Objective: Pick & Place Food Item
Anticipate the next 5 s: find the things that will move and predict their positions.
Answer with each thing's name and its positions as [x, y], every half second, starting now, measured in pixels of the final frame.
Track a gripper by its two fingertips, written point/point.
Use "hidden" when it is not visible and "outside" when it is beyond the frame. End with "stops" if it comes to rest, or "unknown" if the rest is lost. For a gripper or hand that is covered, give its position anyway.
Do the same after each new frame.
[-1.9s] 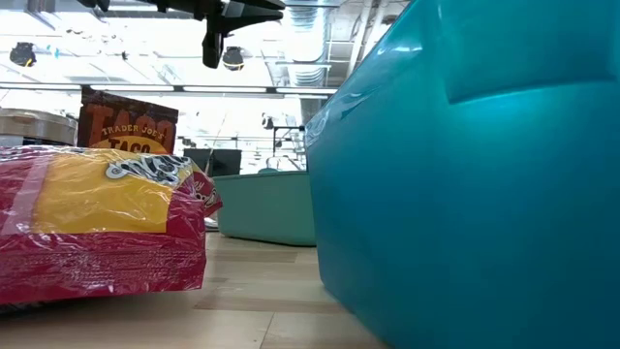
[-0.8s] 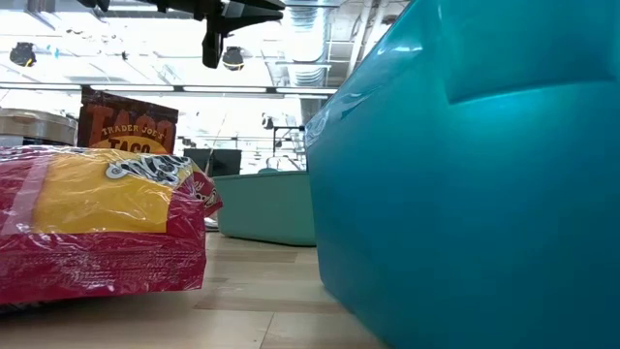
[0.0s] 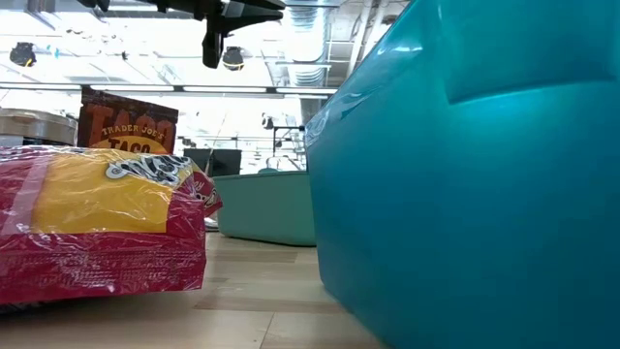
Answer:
robot's right gripper: outside outside outside outside outside outside outside [515, 22]/[514, 22] [485, 143]/[486, 143] [457, 174]/[457, 174] [444, 198]/[444, 198]

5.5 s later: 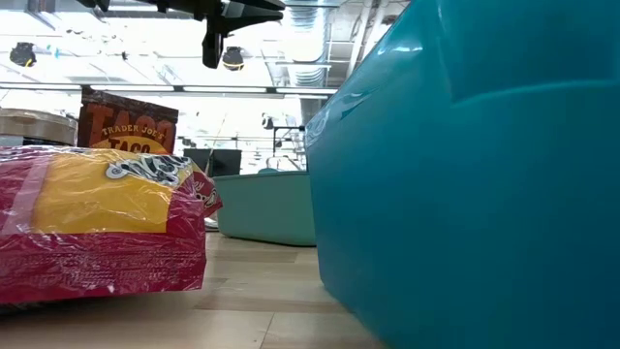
robot's right gripper: [443, 196]/[445, 198] [444, 198]/[456, 210] [441, 201]/[452, 212] [442, 200]/[452, 210] [443, 202]/[454, 213] [425, 201]/[435, 212] [424, 203]/[432, 213] [428, 208]/[428, 208] [416, 185]/[416, 185] [412, 140]/[412, 140] [420, 97]/[420, 97]

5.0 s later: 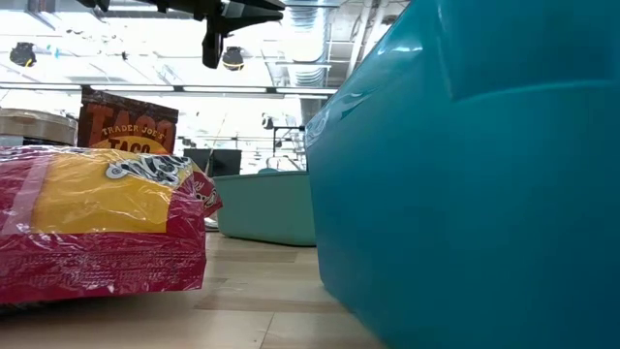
robot's right gripper: [420, 97]/[420, 97] [404, 18]/[404, 18] [381, 61]/[381, 61] [374, 123]/[374, 123] [379, 133]/[379, 133] [391, 155]/[391, 155] [396, 162]/[396, 162] [403, 167]/[403, 167] [405, 169]/[405, 169] [404, 166]/[407, 167] [416, 152]/[419, 153]

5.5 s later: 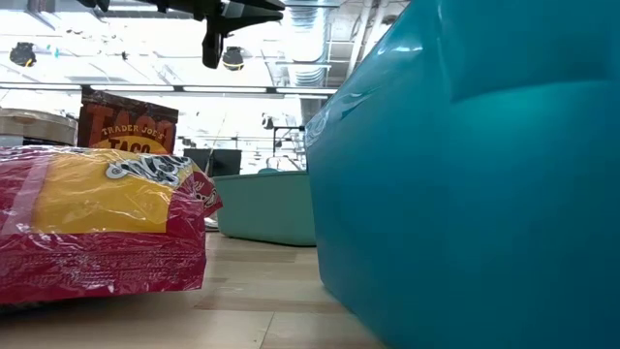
robot's left gripper: [283, 14]/[284, 8] [283, 14]/[284, 8] outside outside outside [282, 22]/[284, 18] [266, 53]/[268, 51] [246, 85]/[248, 83] [226, 128]/[229, 126] [209, 160]/[211, 158] [183, 172]/[183, 172]
robot's right gripper: [420, 117]/[424, 120] [425, 85]/[425, 86] [419, 45]/[419, 45] outside outside [401, 42]/[401, 42] [403, 50]/[403, 50] [403, 50]/[403, 50] [403, 50]/[403, 50] [404, 55]/[404, 55] [405, 56]/[405, 56]

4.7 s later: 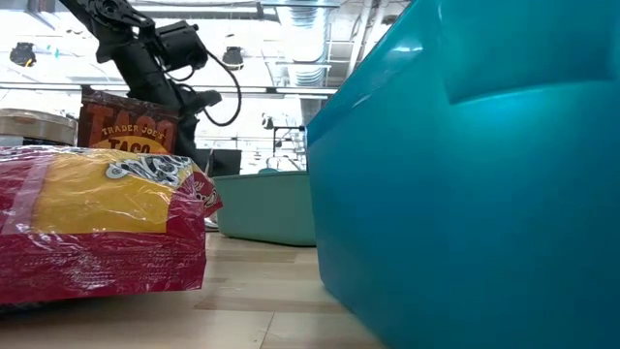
robot's left gripper: [196, 167]/[196, 167] [184, 169]/[184, 169] [185, 158]/[186, 158] [175, 162]/[187, 158] [166, 165]/[175, 163] [166, 168]/[174, 167] [167, 178]/[175, 178] [166, 186]/[174, 187] [167, 187]/[173, 187] [169, 187]/[172, 187] [184, 183]/[184, 183]

